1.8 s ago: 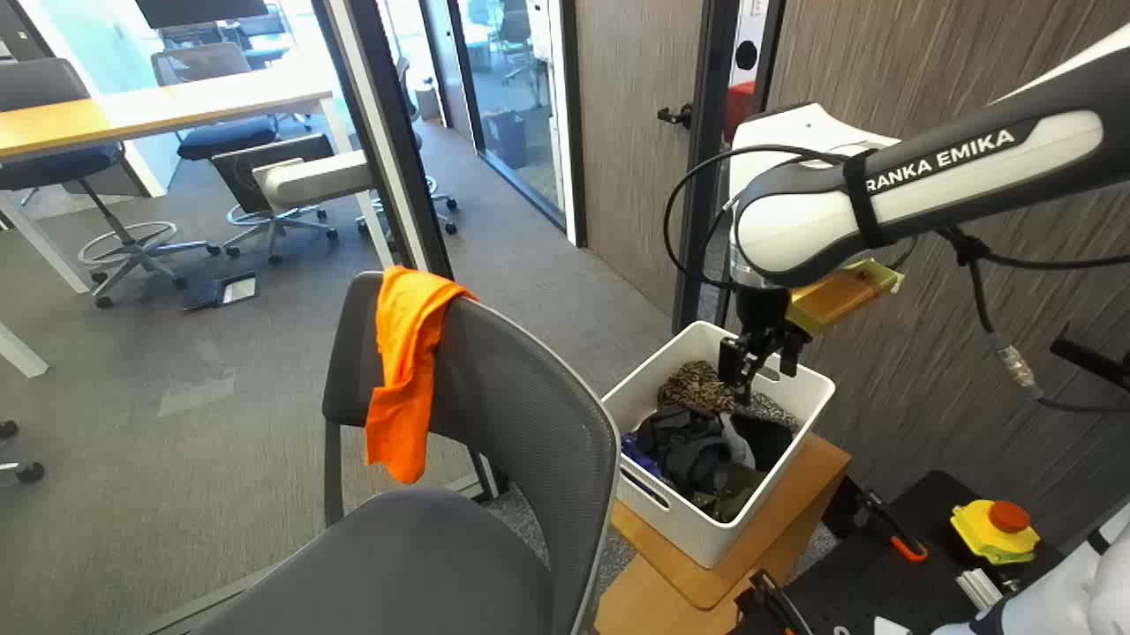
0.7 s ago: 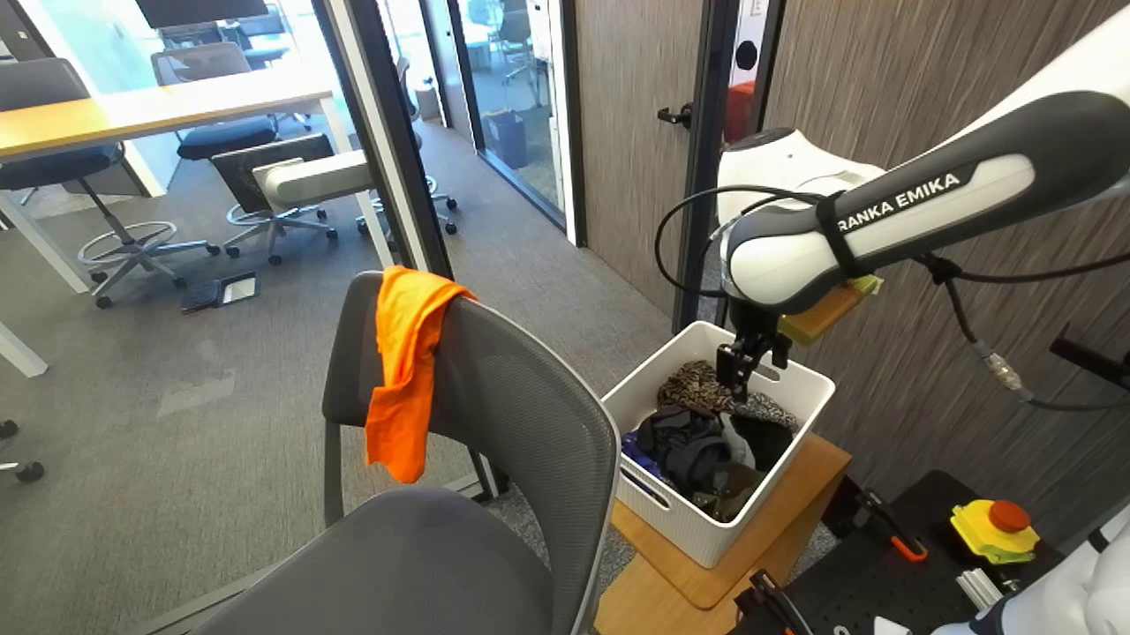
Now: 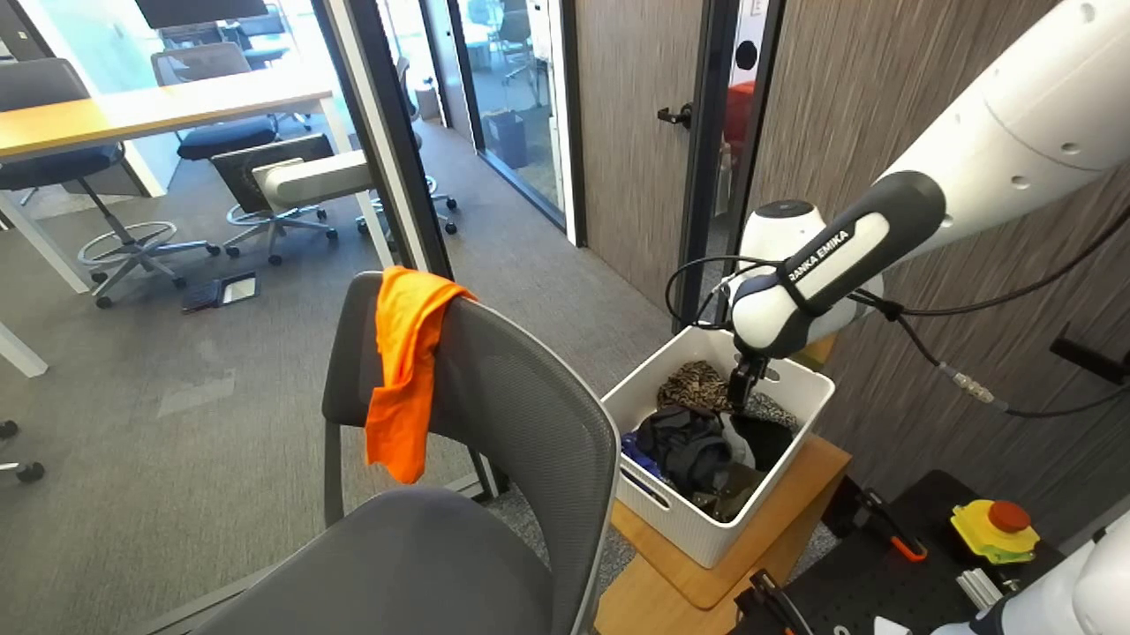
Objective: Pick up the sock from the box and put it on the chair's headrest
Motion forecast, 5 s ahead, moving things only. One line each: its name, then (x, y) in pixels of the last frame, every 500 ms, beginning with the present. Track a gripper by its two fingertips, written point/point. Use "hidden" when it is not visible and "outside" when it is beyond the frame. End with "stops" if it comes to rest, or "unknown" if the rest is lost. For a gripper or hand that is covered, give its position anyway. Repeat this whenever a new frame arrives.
black and white speckled sock: (759, 407) (759, 407) (759, 407) (759, 407) (759, 407) (759, 407) (759, 407) (749, 404) (732, 382) (717, 354) (681, 320)
gripper: (757, 375)/(740, 407) (755, 388)/(739, 418) (753, 390)/(739, 420) (749, 395)/(735, 424) (745, 398)/(735, 419) (741, 408)/(739, 412) (741, 409)/(739, 413) (726, 403)/(724, 406) (709, 370)/(706, 372) (708, 335)/(705, 336) (667, 304)/(664, 305)

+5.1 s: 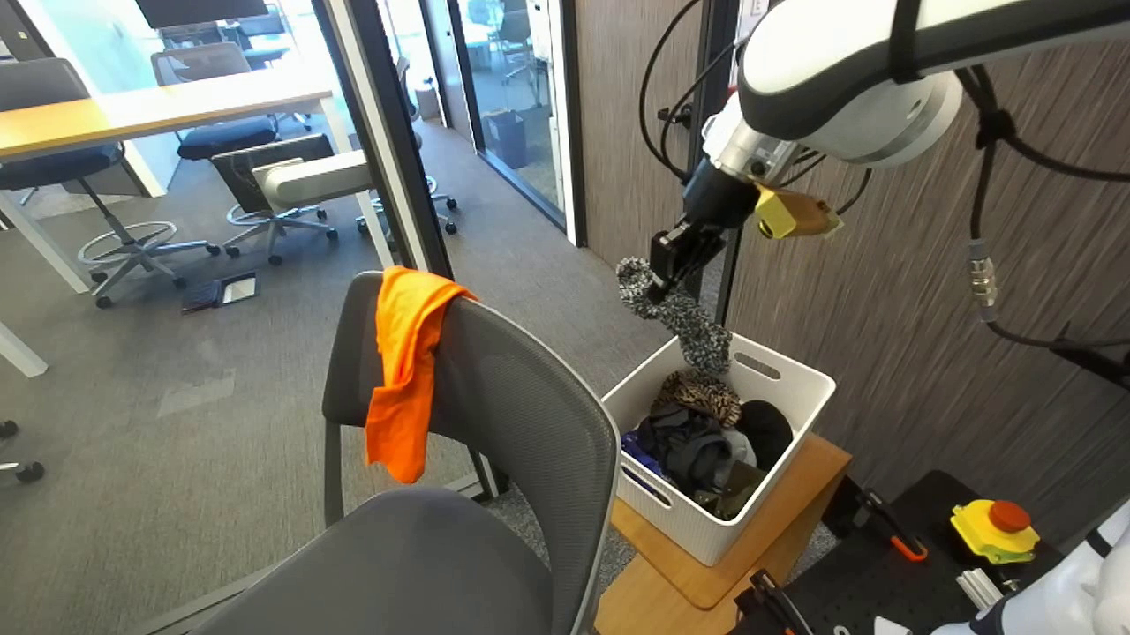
black and white speckled sock: (676, 316) (606, 304) (553, 312) (530, 343) (514, 361) (509, 366) (528, 328) (533, 320) (531, 325) (531, 331) (528, 345)
gripper: (659, 299)/(655, 300) (590, 265)/(585, 267) (535, 301)/(531, 305) (527, 338)/(524, 344) (517, 399)/(516, 407) (511, 397)/(509, 406) (524, 313)/(520, 320) (529, 305)/(525, 312) (526, 323)/(522, 330) (529, 327)/(523, 336) (548, 310)/(519, 363)

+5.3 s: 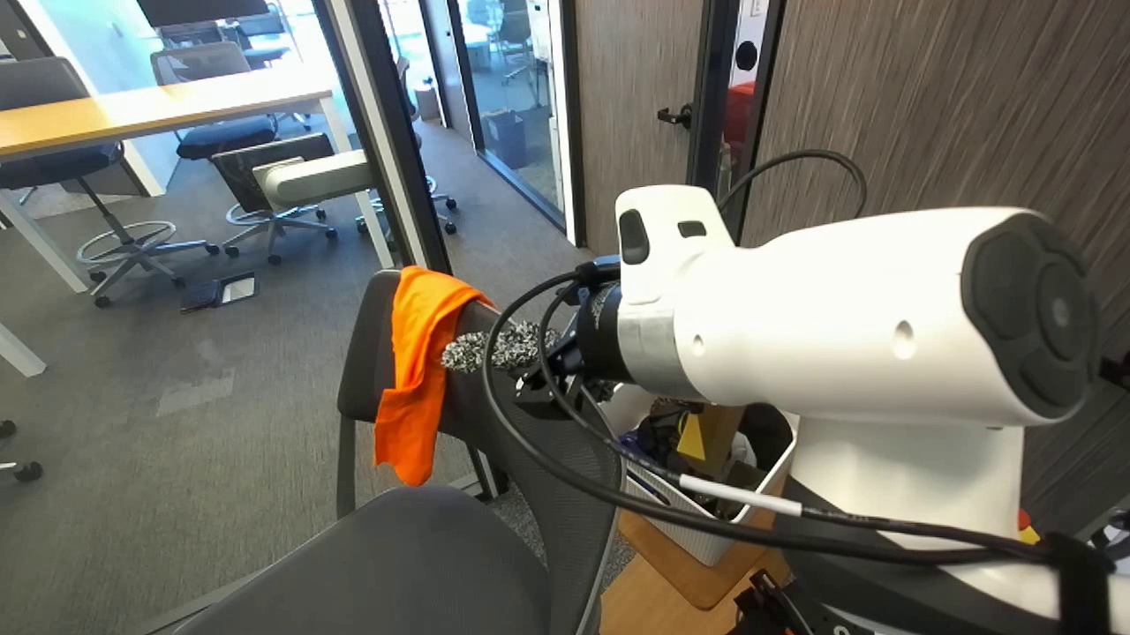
gripper: (559, 300)/(517, 375) (561, 303)/(519, 377) (568, 323)/(525, 396) (588, 345)/(547, 418) (590, 351)/(543, 420) (591, 362)/(531, 416) (593, 348)/(520, 375) (674, 200)/(596, 185) (763, 181)/(689, 163) (738, 277)/(676, 276) (752, 319)/(698, 331)

